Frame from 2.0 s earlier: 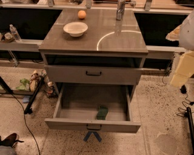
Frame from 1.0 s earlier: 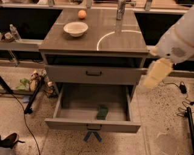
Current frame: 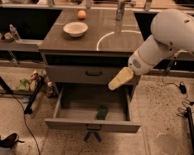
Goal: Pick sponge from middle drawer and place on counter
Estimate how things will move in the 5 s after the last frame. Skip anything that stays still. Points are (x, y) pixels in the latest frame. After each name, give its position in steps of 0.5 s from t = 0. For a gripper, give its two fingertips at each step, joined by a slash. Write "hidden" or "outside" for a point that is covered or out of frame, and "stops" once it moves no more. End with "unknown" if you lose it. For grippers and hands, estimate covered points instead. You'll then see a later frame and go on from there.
robot gripper with yellow fingers: (111, 88)/(133, 61) (110, 89)/(132, 64) (108, 94)/(129, 74) (104, 97)/(125, 81) (101, 101)/(122, 87) (101, 101)/(123, 88) (98, 103)/(121, 92) (94, 105)/(120, 99) (92, 107)/(119, 104) (90, 109)/(117, 109) (88, 110)/(115, 112)

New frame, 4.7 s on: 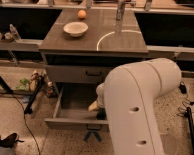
green and yellow sponge: (102, 114) hidden hidden hidden hidden (106, 109) (112, 101) (116, 94) (120, 87) (122, 83) (124, 77)
robot gripper with yellow fingers: (89, 110)/(116, 110) (88, 111)/(114, 113) (90, 111)/(111, 114) (94, 112)/(108, 113) (98, 112)/(105, 113) (101, 107)/(109, 105) (106, 99)/(113, 96) (110, 92)/(116, 88) (114, 86)/(119, 82) (116, 81)/(121, 77) (117, 76)/(122, 71)

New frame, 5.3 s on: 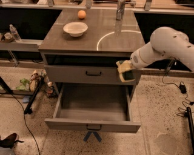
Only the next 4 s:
green and yellow sponge: (125, 71) (128, 60) (126, 50) (121, 41) (116, 32) (113, 32) (109, 36) stops
robot gripper with yellow fingers: (119, 70)/(123, 65) (121, 59)/(125, 54) (119, 49)/(123, 44) (114, 40)/(118, 35) (109, 31)/(114, 26) (106, 31)/(112, 25) (102, 31)/(112, 22) (104, 28)/(119, 16) (115, 24)/(131, 12)

